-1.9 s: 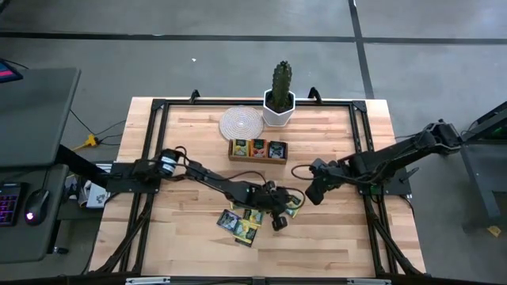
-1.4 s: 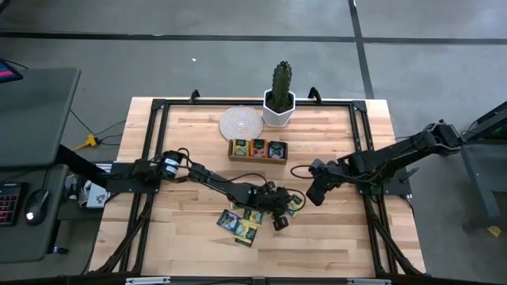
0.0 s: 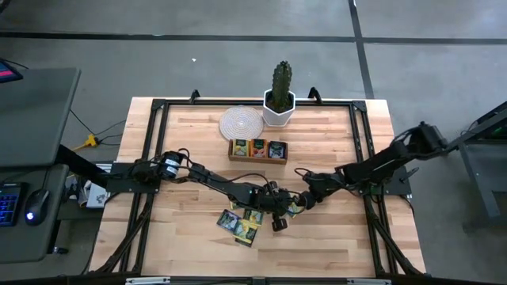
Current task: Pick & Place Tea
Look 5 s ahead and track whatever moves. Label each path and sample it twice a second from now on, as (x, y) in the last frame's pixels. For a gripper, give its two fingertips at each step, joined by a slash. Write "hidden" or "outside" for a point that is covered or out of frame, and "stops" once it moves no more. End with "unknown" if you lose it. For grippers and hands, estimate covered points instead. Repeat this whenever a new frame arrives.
yellow-green tea bag: (294, 207) (295, 208) (293, 208) (294, 200) (289, 180) (278, 172) (266, 168) (256, 165) (254, 162) (253, 160) (250, 154)
robot's left gripper: (280, 210)/(280, 210) (281, 211)/(281, 211) (280, 211)/(280, 213) (263, 189)/(263, 191) (256, 184)/(256, 186) (250, 177)/(249, 179) (252, 162)/(249, 170) (253, 158)/(250, 171) (253, 162)/(252, 165) (252, 163)/(252, 163) (245, 152)/(245, 152)
robot's right gripper: (296, 206)/(300, 203) (297, 205)/(297, 205) (298, 204)/(298, 204) (298, 200)/(298, 200) (294, 178)/(294, 178) (277, 171)/(277, 171) (263, 171)/(263, 171) (257, 166)/(257, 166) (256, 166)/(256, 166) (256, 166)/(257, 162) (279, 157)/(284, 147)

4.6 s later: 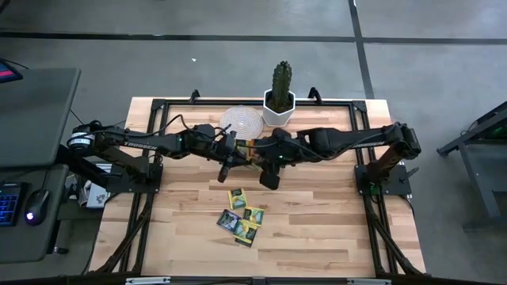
yellow-green tea bag: (253, 159) (249, 152) (244, 146) (241, 142) (240, 146) stops
robot's left gripper: (252, 162)/(252, 163) (242, 146)/(242, 146) (238, 139)/(238, 139) (239, 139)/(239, 139) (238, 137)/(240, 141) (241, 142)/(241, 145) (239, 181)/(239, 181) (225, 218)/(225, 218) (229, 229)/(229, 229) (234, 231)/(234, 231) (235, 230)/(235, 230)
robot's right gripper: (257, 165)/(258, 159) (281, 158)/(286, 149) (282, 163)/(288, 153) (282, 164)/(288, 154) (282, 164)/(288, 154) (277, 174)/(282, 164) (268, 199)/(274, 192) (259, 222)/(266, 218) (254, 232)/(261, 230) (254, 237)/(260, 236) (257, 237)/(264, 236)

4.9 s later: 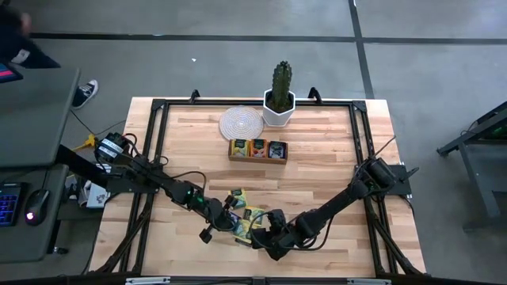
yellow-green tea bag: (245, 231) (245, 231) (245, 231) (246, 230) (246, 230) (246, 228) (246, 226) (247, 220) (248, 213) (251, 209) (254, 206)
dark blue tea bag: (229, 221) (230, 221) hidden hidden hidden hidden hidden hidden (225, 211) stops
robot's left gripper: (235, 231)/(235, 231) (236, 230)/(236, 230) (241, 231)/(241, 231) (241, 230)/(241, 230) (241, 230)/(241, 230) (240, 231)/(240, 231) (238, 230)/(238, 230) (226, 216)/(226, 216) (228, 212)/(228, 213) (231, 213)/(231, 213) (245, 200)/(241, 206)
robot's right gripper: (257, 238)/(263, 237) (256, 233)/(262, 232) (256, 234)/(263, 233) (254, 232)/(261, 231) (248, 236)/(255, 235) (248, 232)/(253, 232) (250, 233)/(251, 233) (251, 233)/(251, 233) (253, 218)/(253, 218) (259, 218)/(259, 218) (266, 207)/(266, 207)

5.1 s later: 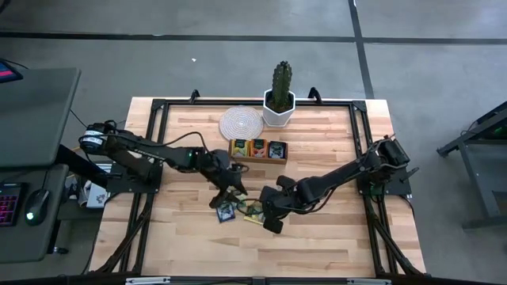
yellow-green tea bag: (255, 206) (252, 204) (247, 199) (245, 196) (245, 196) (246, 196) (246, 196) (242, 175) (241, 160) (240, 148) (240, 146)
robot's left gripper: (247, 196)/(242, 204) (252, 187)/(249, 198) (256, 184)/(253, 195) (257, 184)/(255, 195) (257, 186)/(255, 195) (256, 190)/(256, 190) (255, 192)/(255, 192) (250, 173)/(250, 173) (234, 147)/(234, 147) (239, 138)/(239, 138) (243, 134)/(243, 134)
robot's right gripper: (267, 205)/(267, 205) (264, 198)/(264, 198) (261, 190)/(261, 190) (259, 190)/(259, 190) (259, 190)/(259, 190) (259, 190)/(259, 190) (259, 195)/(260, 189) (268, 202)/(271, 195) (274, 212)/(277, 205) stops

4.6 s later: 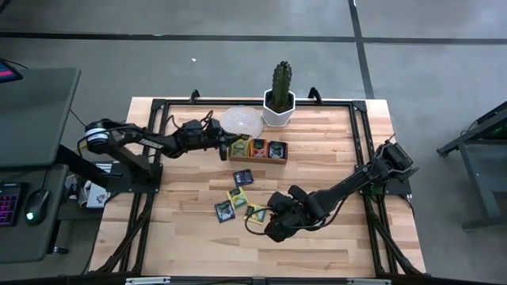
dark purple tea bag: (243, 177) (243, 177) (243, 177) (243, 177) (243, 177) (244, 179) (245, 182) (246, 185) (247, 193) (247, 200) (246, 202)
yellow-green tea bag: (237, 199) (237, 199) (237, 199) (237, 199) (237, 199) (236, 199) (236, 200) (235, 201) (233, 205) (231, 210) (230, 211)
robot's left gripper: (241, 137)/(241, 137) (243, 135)/(243, 135) (242, 135)/(242, 136) (241, 134)/(243, 138) (242, 164)/(242, 164) (241, 175)/(241, 175) (239, 176)/(239, 176) (241, 187)/(241, 187) (242, 195)/(242, 195) stops
robot's right gripper: (271, 215)/(275, 208) (271, 214)/(275, 208) (271, 214)/(275, 207) (271, 214)/(275, 207) (279, 215)/(283, 208) (278, 215)/(283, 210) (277, 217)/(282, 211) (276, 218)/(281, 212) (267, 227)/(269, 219) (263, 211)/(262, 204) (261, 204)/(258, 198)

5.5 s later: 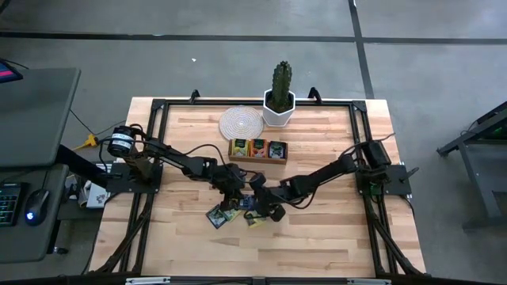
robot's left gripper: (242, 199)/(242, 199) (241, 201)/(241, 201) (241, 201)/(241, 201) (242, 201)/(242, 201) (242, 201)/(242, 201) (242, 202)/(242, 202) (242, 202)/(242, 202) (241, 204)/(241, 204) (237, 192)/(237, 192) (236, 188)/(236, 188) (242, 183)/(242, 183)
robot's right gripper: (256, 204)/(252, 199) (258, 203)/(255, 197) (260, 213)/(256, 207) (256, 215)/(252, 209) (257, 207)/(255, 201) (259, 207)/(257, 201) (259, 208)/(259, 204) (258, 211)/(258, 211) (258, 214)/(258, 213) (250, 205)/(250, 205) (253, 180)/(253, 180)

